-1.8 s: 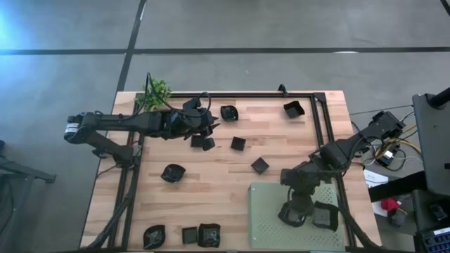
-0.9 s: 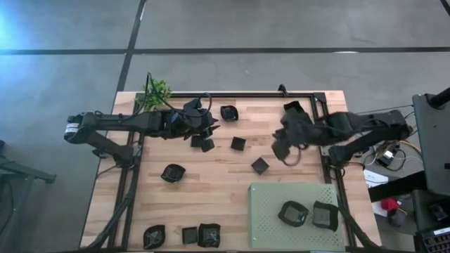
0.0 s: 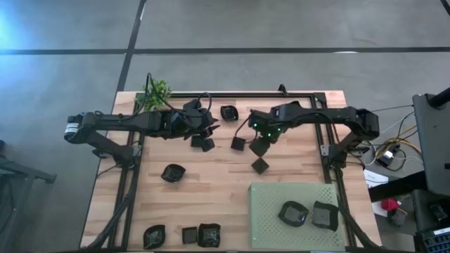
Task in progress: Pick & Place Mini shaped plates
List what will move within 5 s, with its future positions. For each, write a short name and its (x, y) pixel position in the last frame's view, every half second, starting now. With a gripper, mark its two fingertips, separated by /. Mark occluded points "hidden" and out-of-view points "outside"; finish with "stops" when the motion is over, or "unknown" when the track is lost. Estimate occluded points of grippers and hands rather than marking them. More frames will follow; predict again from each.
robot's right gripper: (261, 147)/(263, 145) (264, 153)/(266, 151) (263, 159)/(265, 157) (262, 161)/(264, 159) (261, 159)/(262, 157) (261, 157)/(262, 155) (259, 155)/(262, 153) (262, 158)/(265, 156) (261, 159)/(263, 157) (258, 159)/(260, 157) (259, 161)/(260, 160)

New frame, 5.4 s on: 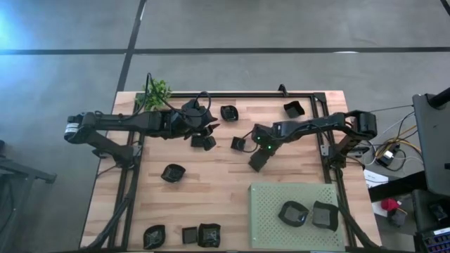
small black square plate: (257, 163) (255, 156) (258, 150) (265, 161) (266, 177) (262, 198) (264, 207) stops
robot's right gripper: (259, 158)/(259, 158) (258, 151)/(258, 151) (261, 144)/(261, 144) (268, 154)/(268, 154) (267, 173)/(267, 173) (264, 195)/(264, 195) (265, 201)/(265, 201) (265, 201)/(265, 201) (266, 203)/(266, 200) (270, 194)/(270, 192) (269, 147)/(270, 145)

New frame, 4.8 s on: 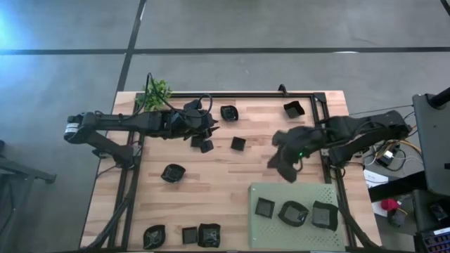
black flared square dish: (294, 110) (294, 110) (294, 110) (294, 110) (294, 110) (294, 110) (294, 110) (294, 110) (295, 109) (292, 115) (290, 133)
robot's right gripper: (267, 166)/(268, 164) (282, 132)/(284, 131) (290, 122)/(293, 121) (286, 117)/(288, 117) (288, 115)/(291, 115) (288, 115)/(290, 115) (288, 118)/(290, 118) (288, 119)/(289, 119) (291, 121)/(291, 121) (293, 130)/(293, 130) (291, 149)/(291, 149)

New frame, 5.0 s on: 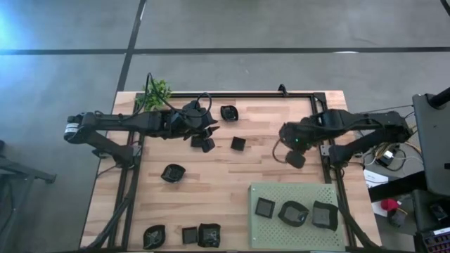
black flared square dish: (290, 133) (292, 156) (302, 178) (318, 196) (326, 201) (325, 205) (324, 210) (323, 213) stops
robot's right gripper: (291, 149)/(291, 149) (299, 166)/(299, 166) (311, 183)/(311, 183) (341, 207)/(341, 206) (347, 211)/(347, 211) (350, 222)/(350, 222) (346, 223)/(346, 223) (344, 223)/(344, 221) (342, 223)/(342, 219) (332, 212)/(332, 211) (300, 161)/(300, 161)

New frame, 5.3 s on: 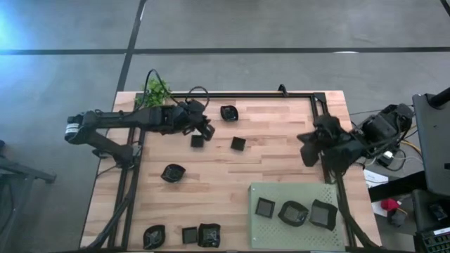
black leaf-shaped dish: (229, 113) (229, 113) (229, 113) (230, 113) (230, 112) (230, 112) (231, 113) (231, 113) (232, 112) (234, 108) (235, 104)
robot's left gripper: (207, 116)/(210, 119) (217, 114)/(220, 115) (220, 114)/(223, 114) (220, 114)/(223, 114) (222, 116)/(225, 116) (223, 114)/(226, 114) (223, 115)/(225, 114) (223, 114)/(223, 114) (224, 113)/(224, 113) (226, 111)/(226, 111) (226, 104)/(226, 104)
robot's right gripper: (298, 136)/(298, 136) (301, 121)/(301, 121) stops

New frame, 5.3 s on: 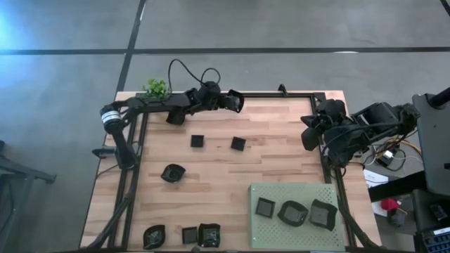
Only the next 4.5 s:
black leaf-shaped dish: (236, 101) (234, 95) (238, 91) (242, 93) (246, 98) (250, 102) (251, 104) (252, 106) stops
robot's left gripper: (226, 100)/(226, 100) (225, 93)/(225, 93) (229, 88)/(229, 88) (234, 86)/(234, 86) (240, 91)/(240, 91) (242, 97)/(242, 97) (242, 97)/(242, 97) (244, 100)/(244, 100) (245, 102)/(245, 102) (245, 102)/(246, 103)
robot's right gripper: (301, 119)/(301, 119) (300, 120)/(300, 120) (295, 115)/(295, 115) (288, 110)/(288, 110) (280, 115)/(280, 115) (273, 110)/(273, 110) (270, 109)/(273, 107) (264, 110)/(266, 108) stops

